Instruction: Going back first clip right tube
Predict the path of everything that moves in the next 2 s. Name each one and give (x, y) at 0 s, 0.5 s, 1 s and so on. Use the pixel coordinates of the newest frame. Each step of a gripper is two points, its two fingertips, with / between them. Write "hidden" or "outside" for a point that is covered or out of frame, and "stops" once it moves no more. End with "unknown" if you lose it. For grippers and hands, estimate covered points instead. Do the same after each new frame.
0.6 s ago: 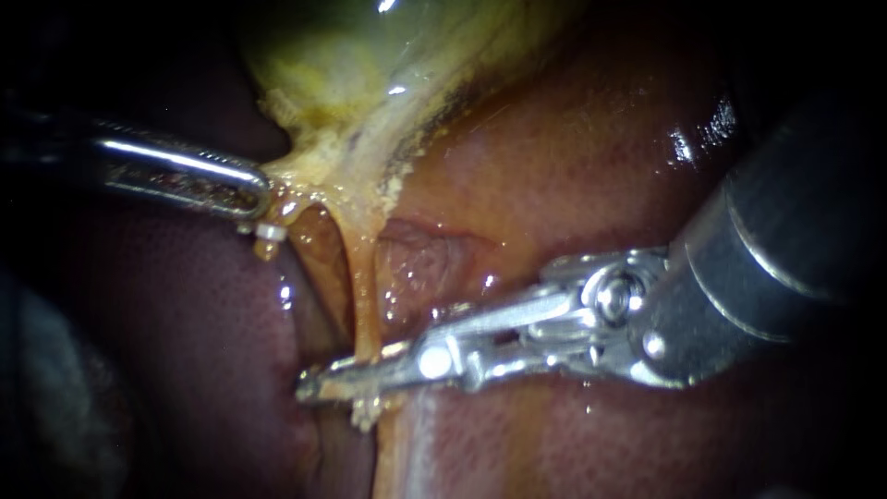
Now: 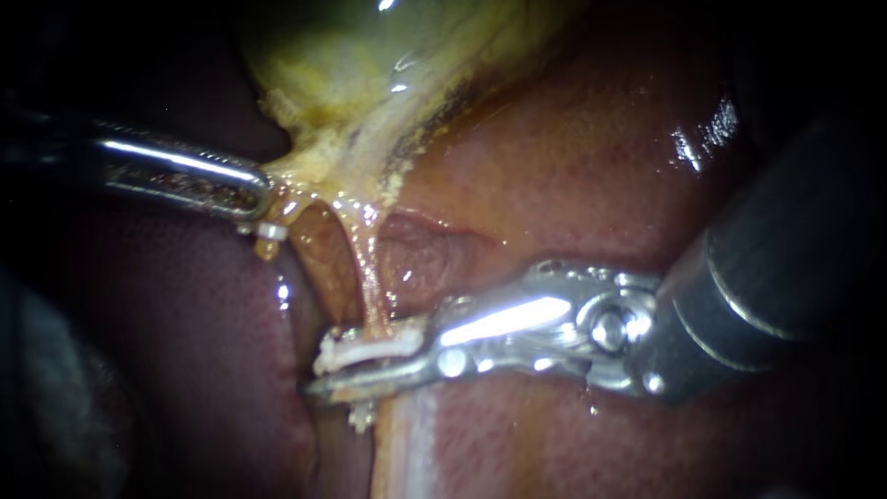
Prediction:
white surgical clip: (370, 348) (371, 351) (371, 354) (377, 357) (392, 361)
gallbladder with tubes: (395, 94) (395, 94) (395, 93) (400, 97) (412, 106)
left gripper: (269, 184)/(263, 211) (269, 184)/(263, 211) (269, 184)/(263, 211) (282, 191)/(276, 217) (315, 209)/(308, 234)
right gripper: (324, 338)/(308, 395) (394, 303)/(383, 376) (464, 268)/(459, 357) (515, 246)/(513, 342) (539, 236)/(537, 334)

